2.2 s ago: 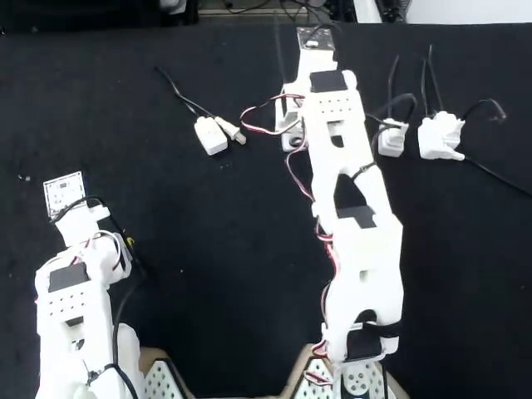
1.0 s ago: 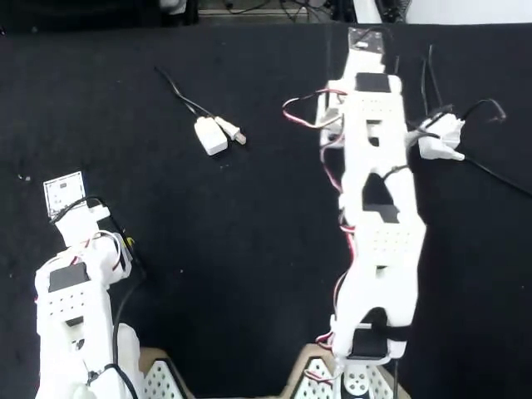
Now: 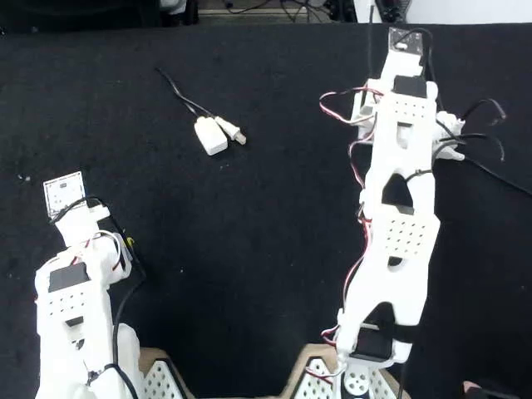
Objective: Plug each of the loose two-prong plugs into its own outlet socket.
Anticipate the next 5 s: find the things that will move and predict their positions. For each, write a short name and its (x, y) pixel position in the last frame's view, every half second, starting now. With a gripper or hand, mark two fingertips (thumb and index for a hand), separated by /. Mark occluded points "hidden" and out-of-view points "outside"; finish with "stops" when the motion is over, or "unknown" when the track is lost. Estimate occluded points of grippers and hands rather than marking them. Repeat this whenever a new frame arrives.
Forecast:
white outlet socket with black cord: (369, 118) (360, 124) (352, 130) hidden hidden hidden hidden (352, 130) stops
left gripper: (131, 242)/(125, 244) (132, 243)/(126, 245) (133, 244)/(126, 246) (133, 244)/(126, 246) (133, 244)/(126, 246) (125, 225)/(118, 227) (117, 206)/(110, 208) (109, 186)/(101, 189) (151, 156)/(144, 158) (175, 138)/(168, 140) (197, 128)/(187, 130)
right gripper: (362, 110)/(382, 113) (363, 96)/(383, 100) (363, 83)/(385, 86) (343, 88)/(364, 90) (321, 105)/(343, 105) (305, 132)/(325, 131) (289, 160)/(307, 157) (274, 188)/(289, 183) stops

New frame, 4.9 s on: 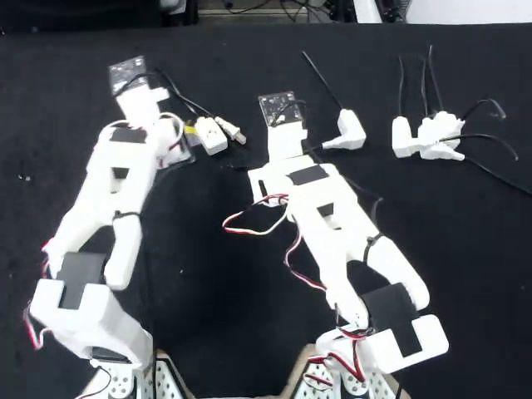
white two-prong plug with black cord: (231, 131) (231, 131) (231, 131) (231, 131) (234, 127) (239, 121) (244, 116) (244, 116) (244, 116) (240, 120) (238, 123)
white outlet socket with black cord: (210, 136) (211, 135) (211, 134) (211, 134) (213, 130) (212, 129) (209, 133) (209, 133) (207, 136) (194, 148) (180, 163)
left gripper: (194, 129)/(185, 131) (208, 124)/(194, 128) (211, 117)/(191, 123) (208, 108)/(186, 118) (209, 103)/(187, 113) (209, 92)/(187, 102) (207, 82)/(184, 92) (208, 85)/(185, 96) (203, 85)/(183, 95) (188, 91)/(174, 97) (172, 96)/(163, 99)
hand on the left: outside outside (163, 390)/(173, 397) (163, 376)/(181, 397) (164, 357)/(188, 397) (161, 335)/(193, 394) (160, 311)/(204, 380) (174, 308)/(211, 365) (175, 326)/(203, 372) (145, 355)/(170, 386) (113, 375)/(136, 397)

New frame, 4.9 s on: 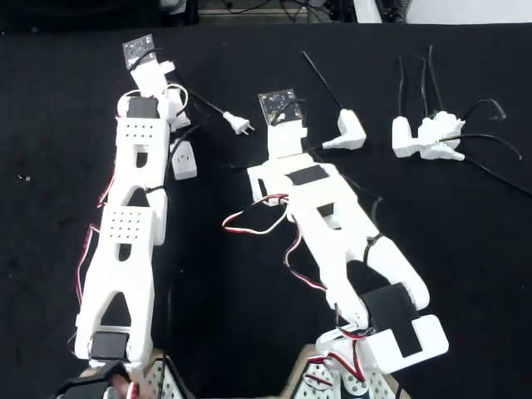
white two-prong plug with black cord: (238, 123) (237, 124) (237, 124) (236, 126) (229, 135) (213, 156) (194, 179) (185, 184) (180, 189) (183, 195) (183, 194)
white outlet socket with black cord: (183, 159) (171, 176) (171, 176) (171, 176) (172, 176) (173, 177) (173, 185) (169, 197) (171, 208) (173, 218) (173, 219)
left gripper: (175, 96)/(166, 99) (165, 93)/(154, 98) (174, 77)/(153, 91) (178, 75)/(159, 92) (173, 87)/(162, 96) (157, 103)/(150, 108) (129, 128)/(122, 132) (100, 153)/(94, 155) (91, 177)/(83, 179) (97, 184)/(80, 187) (130, 186)/(100, 205)
hand on the left: (121, 378)/(143, 397) (88, 356)/(126, 394) (87, 318)/(178, 379) (117, 318)/(195, 371) (117, 342)/(188, 372) (95, 370)/(140, 383) (66, 390)/(83, 397) outside outside outside outside

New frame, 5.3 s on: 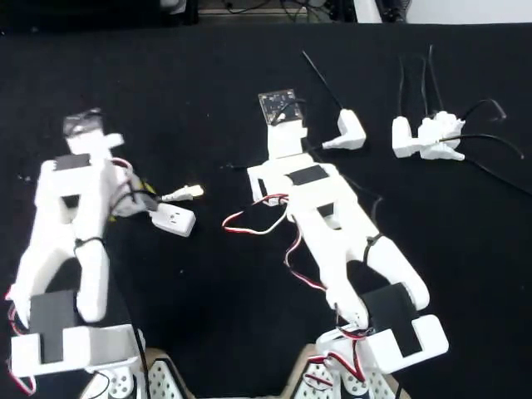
white two-prong plug with black cord: (183, 194) (183, 194) (183, 194) (183, 194) (183, 194) (183, 194) (183, 194) (183, 194) (183, 194) (182, 191) (201, 190)
white outlet socket with black cord: (173, 219) (173, 222) (167, 233) (165, 234) (166, 235) (164, 241) (159, 252) (161, 242) stops
left gripper: (153, 188)/(115, 218) (170, 208)/(129, 235) (159, 233)/(121, 265) (149, 220)/(115, 244) (164, 200)/(136, 219) (165, 228)/(136, 246) (157, 255)/(127, 263) (174, 249)/(143, 255) (169, 211)/(142, 218) (164, 184)/(145, 196) (190, 187)/(180, 199)

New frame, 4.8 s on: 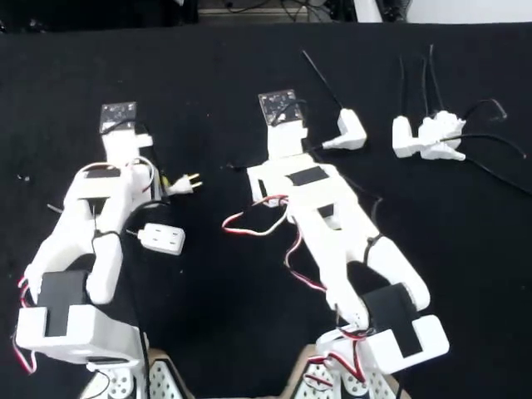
white two-prong plug with black cord: (181, 186) (232, 195) (231, 192) (227, 195) (223, 198) (219, 200) hidden hidden hidden (241, 208) (248, 214)
white outlet socket with black cord: (162, 239) (162, 239) (162, 239) (162, 239) (162, 239) (162, 239) (163, 234) (156, 251) (144, 281) stops
left gripper: (168, 182)/(155, 199) (223, 194)/(217, 199) (228, 184)/(220, 190) (204, 194)/(187, 208) (180, 205)/(154, 226) (155, 215)/(121, 244) (162, 210)/(132, 236) (166, 212)/(146, 230) (166, 221)/(159, 228) stops
right gripper: (274, 186)/(289, 181) (284, 183)/(301, 179) (269, 195)/(287, 188) (255, 198)/(270, 190) (241, 202)/(253, 191) (227, 206)/(236, 193) (231, 207)/(240, 195) (233, 208)/(241, 198) (231, 209)/(240, 198) (238, 209)/(248, 196) (256, 210)/(267, 197)

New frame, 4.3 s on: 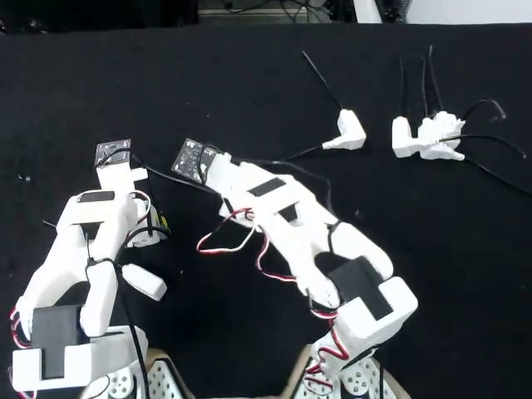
white two-prong plug with black cord: (238, 206) (245, 212) (252, 217) (257, 220) hidden hidden hidden hidden hidden hidden hidden
right gripper: (231, 208)/(240, 196) (249, 210)/(259, 197) (266, 212)/(279, 197) (270, 217)/(283, 201) (252, 227)/(266, 212) (234, 238)/(249, 222) (224, 240)/(239, 225) (241, 224)/(251, 214) (275, 218)/(286, 211) (291, 251)/(301, 244) (297, 254)/(305, 245)

